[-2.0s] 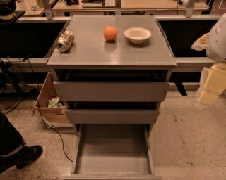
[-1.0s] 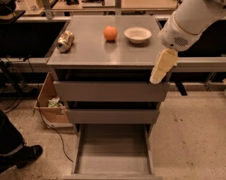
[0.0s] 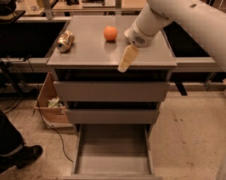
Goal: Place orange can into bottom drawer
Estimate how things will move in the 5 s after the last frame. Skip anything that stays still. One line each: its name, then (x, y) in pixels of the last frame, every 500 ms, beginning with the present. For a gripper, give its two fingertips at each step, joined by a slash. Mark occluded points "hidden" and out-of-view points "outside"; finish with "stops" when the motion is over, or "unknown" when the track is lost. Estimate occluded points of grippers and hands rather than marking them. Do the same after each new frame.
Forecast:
orange-gold soda can: (66, 41) (66, 41) (66, 41) (66, 41) (66, 41) (66, 41) (66, 41) (62, 43) (60, 43) (61, 41) (75, 37)
robot gripper with yellow fingers: (121, 71)/(124, 63) (112, 61)/(115, 54) (99, 50)/(102, 44) (82, 42)/(86, 36) (62, 36)/(68, 31) (51, 40)/(57, 34) (43, 43)/(52, 36) (45, 46)/(56, 37) (47, 47)/(58, 38) (51, 45)/(60, 37) (68, 42)/(76, 33)

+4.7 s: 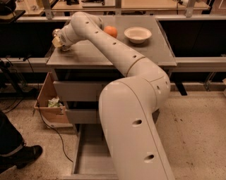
orange-gold soda can: (61, 40) (82, 36) (95, 35) (103, 38) (105, 43) (109, 59) (108, 66) (106, 79) (102, 100) (99, 114) (101, 123)
robot gripper with yellow fingers: (53, 43)/(61, 36) (76, 41)/(83, 32) (90, 41)/(97, 32) (97, 45)/(105, 33) (100, 51)/(108, 36) (103, 69)/(112, 52) (103, 76)/(112, 59) (101, 90)/(110, 72) (98, 110)/(106, 93) (96, 123)/(104, 106) (98, 132)/(106, 115)

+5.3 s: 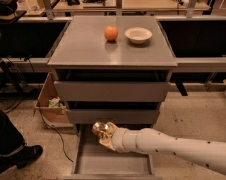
orange-gold soda can: (103, 132) (105, 138) (108, 141) (111, 144) (114, 148) (116, 150) (117, 152) (114, 154) (112, 157) (111, 159) (110, 160)
robot gripper with yellow fingers: (100, 141)/(108, 124) (103, 147)/(110, 131) (105, 150)/(112, 135) (107, 152)/(114, 138) (111, 155)/(118, 143) (113, 157)/(120, 145) (113, 158)/(121, 147) (111, 161)/(118, 148) (108, 165)/(116, 150) (111, 171)/(122, 147) (118, 173)/(130, 144)

